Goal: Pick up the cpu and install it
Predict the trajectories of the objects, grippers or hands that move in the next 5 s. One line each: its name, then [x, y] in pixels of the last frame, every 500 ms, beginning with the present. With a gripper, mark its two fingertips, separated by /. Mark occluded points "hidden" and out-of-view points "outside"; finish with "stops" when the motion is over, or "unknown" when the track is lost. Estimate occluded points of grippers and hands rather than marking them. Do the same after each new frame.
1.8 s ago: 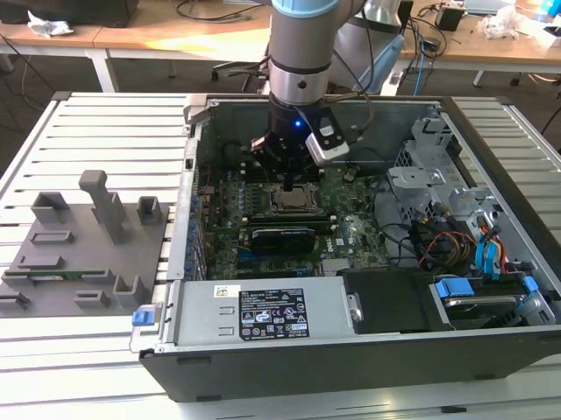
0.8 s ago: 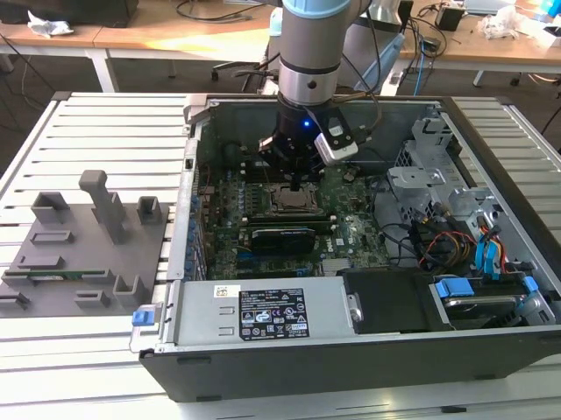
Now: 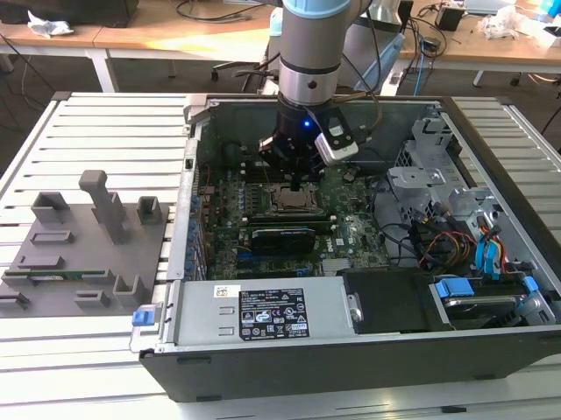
gripper: [295, 189]/[294, 189] [295, 182]/[295, 182] [278, 182]/[277, 182] [272, 182]/[272, 182] [264, 182]/[264, 182] [259, 182]/[259, 182] [256, 180]/[256, 180] [253, 177]/[252, 177] [252, 171]/[251, 171] [251, 166]/[251, 166] [253, 166]/[252, 166]

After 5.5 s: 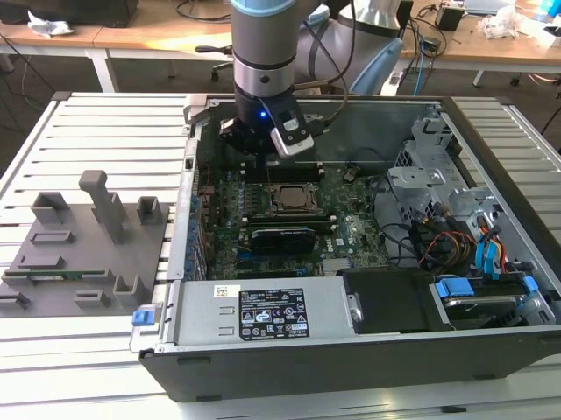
metal CPU socket locking lever: [268, 173] [281, 175] [287, 176] stops
gripper: [264, 166]/[263, 166] [275, 166]/[275, 166] [279, 166]/[278, 166] [280, 169]/[280, 169] [284, 173]/[284, 173] [288, 173]/[287, 173] [289, 174]/[288, 174] stops

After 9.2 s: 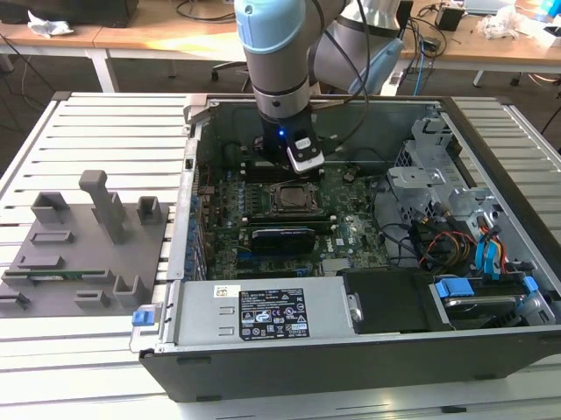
gripper: [295, 177]/[295, 177] [295, 179]/[295, 179] [295, 181]/[295, 181] [296, 182]/[295, 182] [297, 182]/[297, 182] [297, 182]/[297, 182] [297, 181]/[297, 181] [297, 180]/[297, 180] [298, 186]/[298, 186] stops

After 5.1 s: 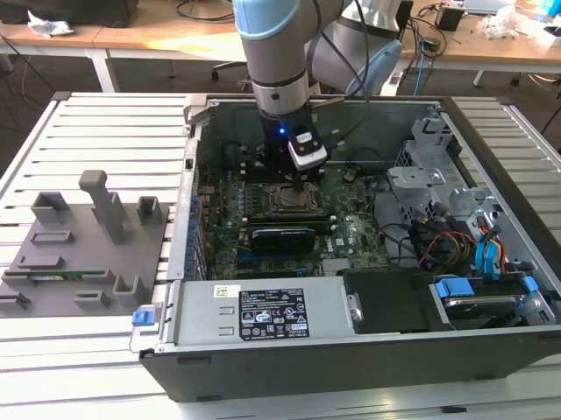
gripper: [299, 185]/[299, 185] [300, 181]/[300, 181] [294, 182]/[294, 182] [287, 183]/[287, 183] [289, 183]/[288, 183] [290, 182]/[289, 182] [293, 184]/[293, 184] stops

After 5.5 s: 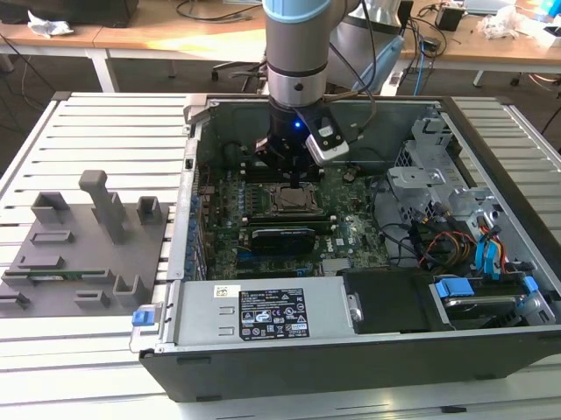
gripper: [294, 187]/[294, 187] [295, 188]/[294, 188] [295, 192]/[295, 192] [296, 195]/[296, 195] [297, 189]/[297, 189] [298, 189]/[297, 189] [298, 193]/[298, 193] [299, 196]/[299, 197] [300, 201]/[299, 201] [292, 204]/[292, 204] [284, 207]/[284, 207]

